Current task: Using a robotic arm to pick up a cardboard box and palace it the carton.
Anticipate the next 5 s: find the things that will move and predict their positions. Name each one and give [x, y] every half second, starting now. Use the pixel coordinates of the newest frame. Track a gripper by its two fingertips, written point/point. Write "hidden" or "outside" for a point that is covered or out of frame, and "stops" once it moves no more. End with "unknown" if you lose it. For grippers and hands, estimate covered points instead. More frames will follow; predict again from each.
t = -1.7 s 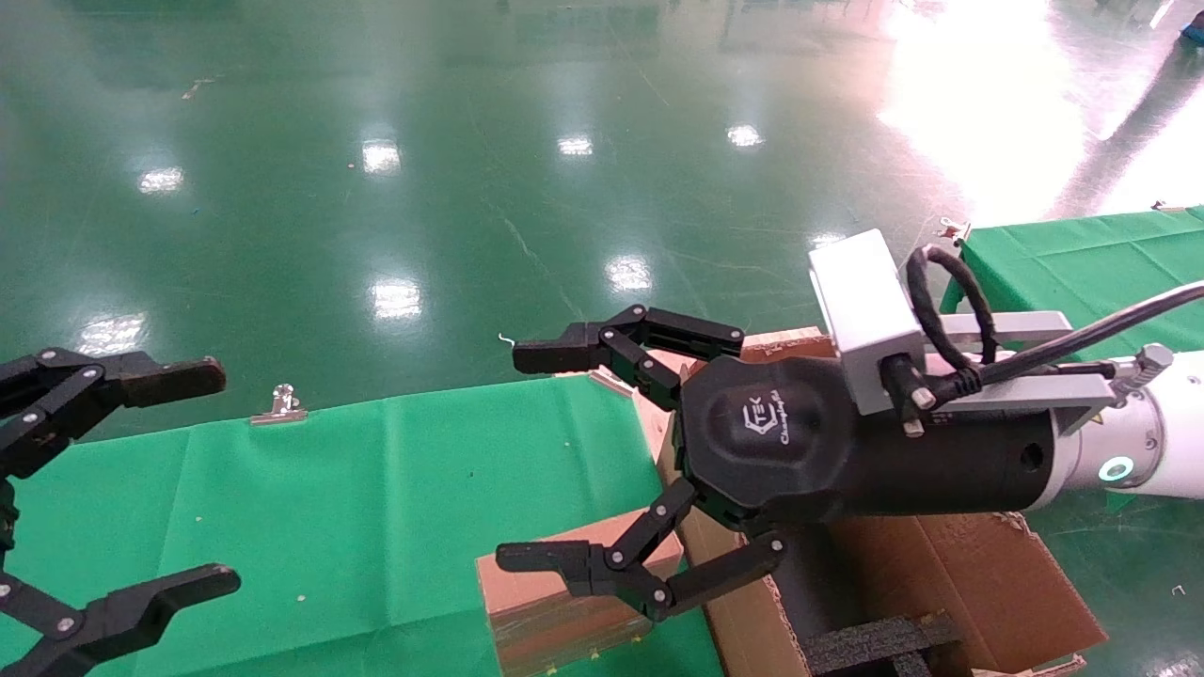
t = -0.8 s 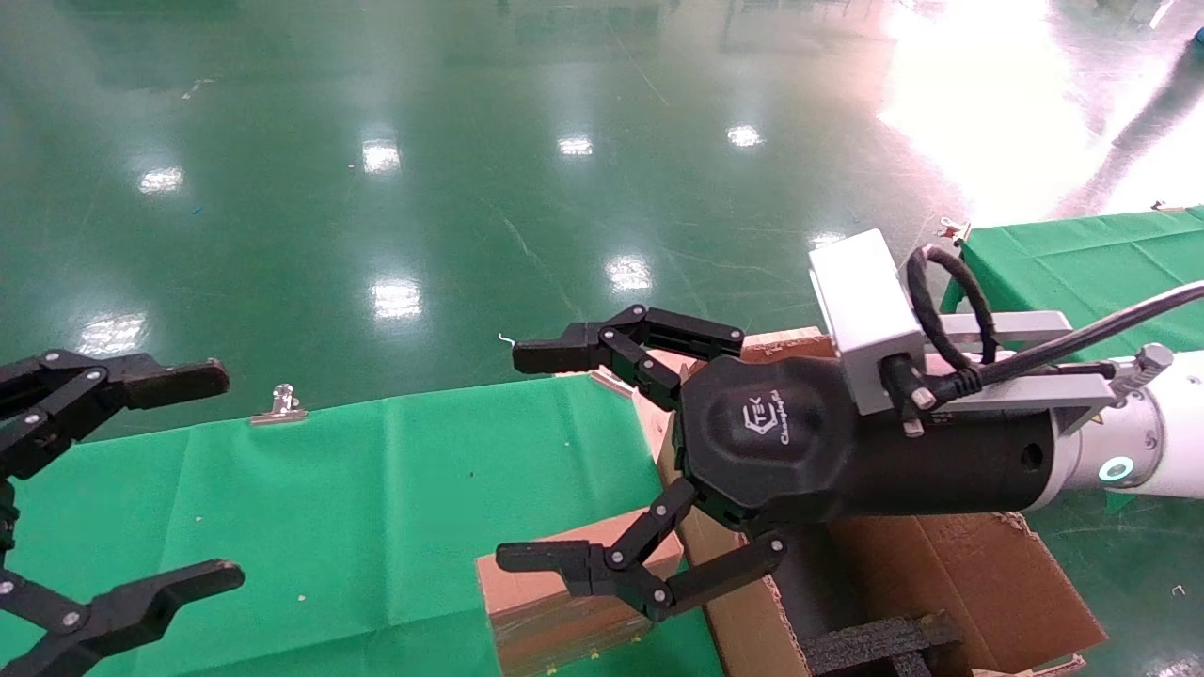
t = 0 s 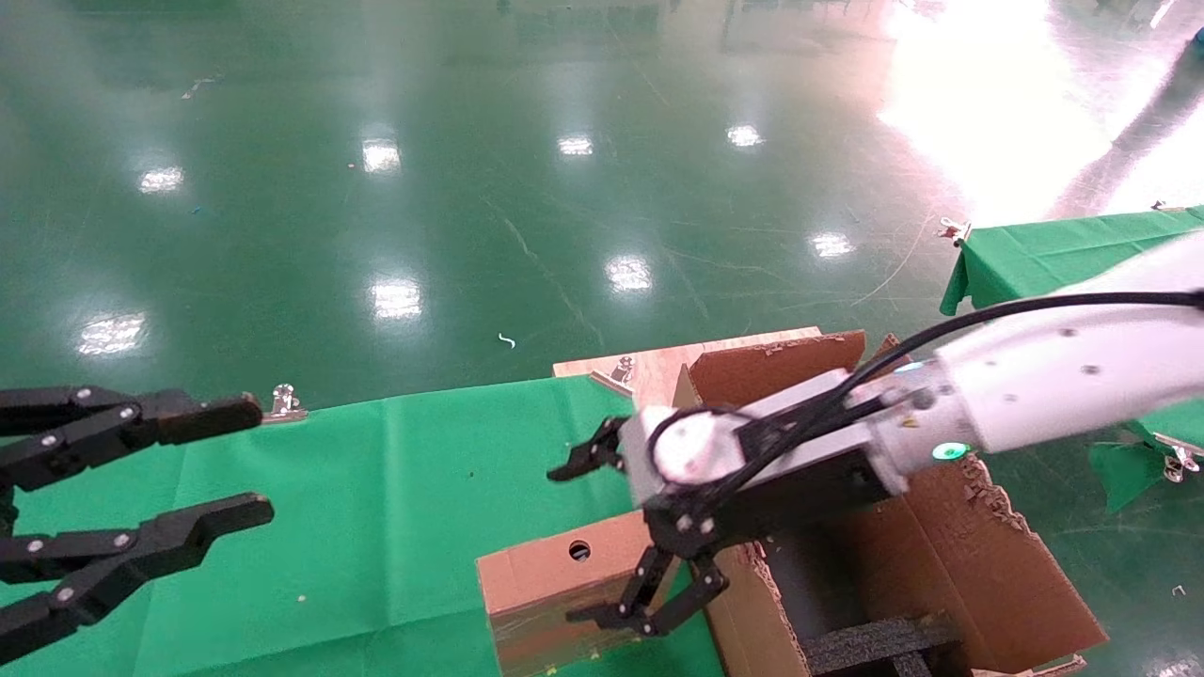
small brown cardboard box: [578, 594] [578, 594] [578, 595] [579, 599] [579, 604] [569, 524] [547, 389] [632, 318] [760, 308] [849, 333] [905, 363]
robot's left gripper: [119, 538]/[112, 442] [129, 499]/[126, 471] [129, 492]/[127, 478] [126, 515]/[121, 457] [108, 561]/[99, 427] [86, 594]/[76, 411] stops
robot's right gripper: [575, 617]/[554, 508] [606, 628]/[569, 535] [623, 620]/[579, 537] [620, 618]/[579, 542] [609, 609]/[582, 558] [587, 561]/[573, 534] [561, 370]/[549, 340] [599, 307]/[588, 276] [796, 295]/[790, 266] [923, 337]/[918, 310] [923, 350]/[921, 324]

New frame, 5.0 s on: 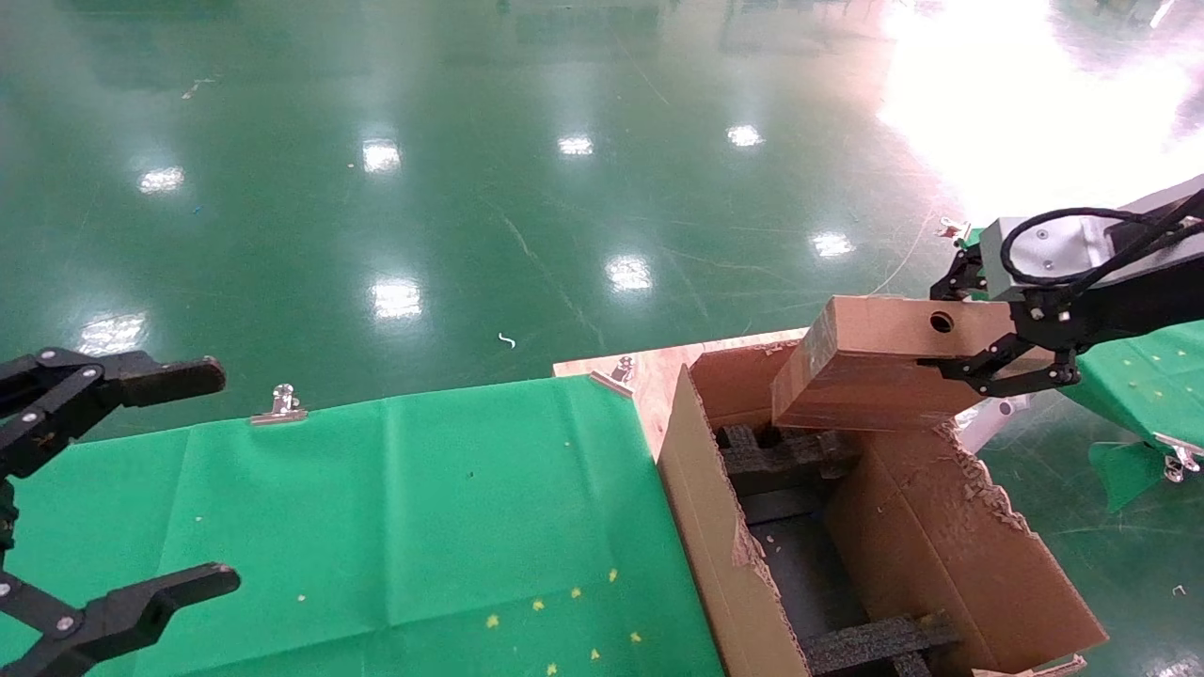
small brown cardboard box: [905, 363] [928, 393] [951, 424] [964, 448] [959, 464] [950, 478] [931, 491] [916, 502] [908, 512] [903, 524] [898, 535]
robot's right gripper: [923, 350]/[921, 324] [933, 368]/[943, 350] [967, 407]/[985, 397] [970, 413]/[990, 405] [971, 429]/[993, 424] [957, 445]/[977, 439] [934, 460]/[953, 454] [917, 471]/[934, 466] [907, 473]/[922, 469] [898, 499]/[912, 495] [894, 524]/[908, 520]

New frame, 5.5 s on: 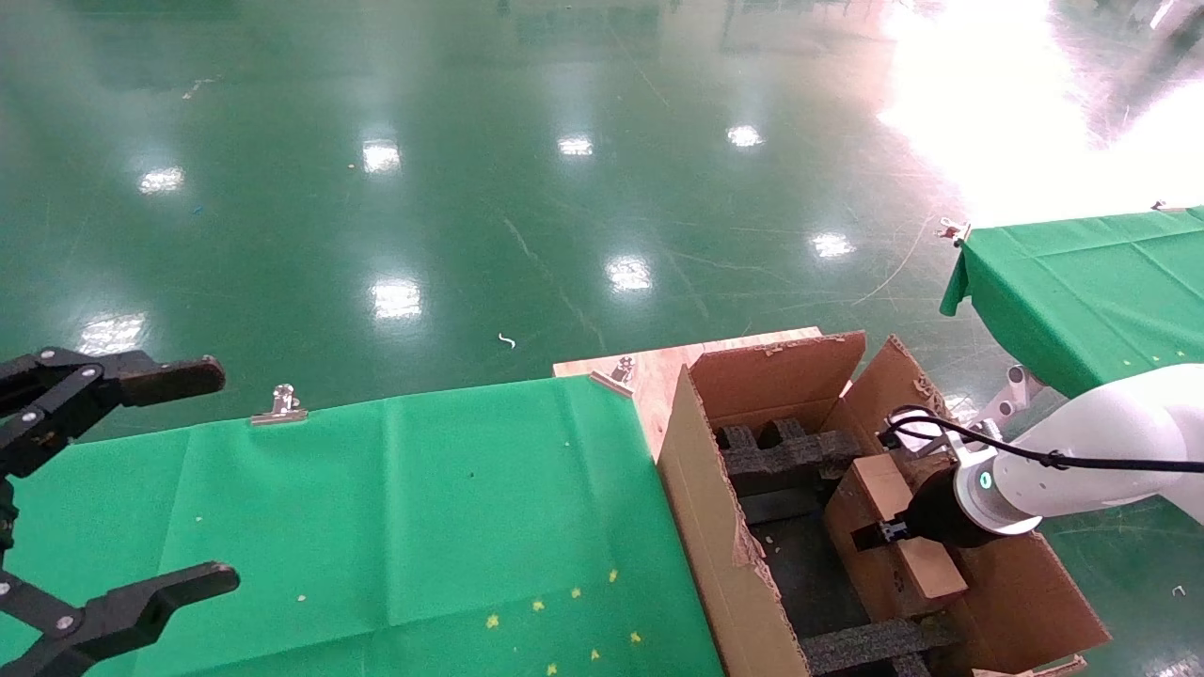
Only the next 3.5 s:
small brown cardboard box: [894, 540] [894, 540] [878, 546] [863, 552] stops
robot's right gripper: [887, 531]/[900, 527] [884, 529]/[904, 523] [878, 514]/[920, 501] [848, 435]/[906, 419] [731, 334]/[791, 313] [675, 332]/[734, 305] [630, 376]/[682, 339] [564, 436]/[606, 378]

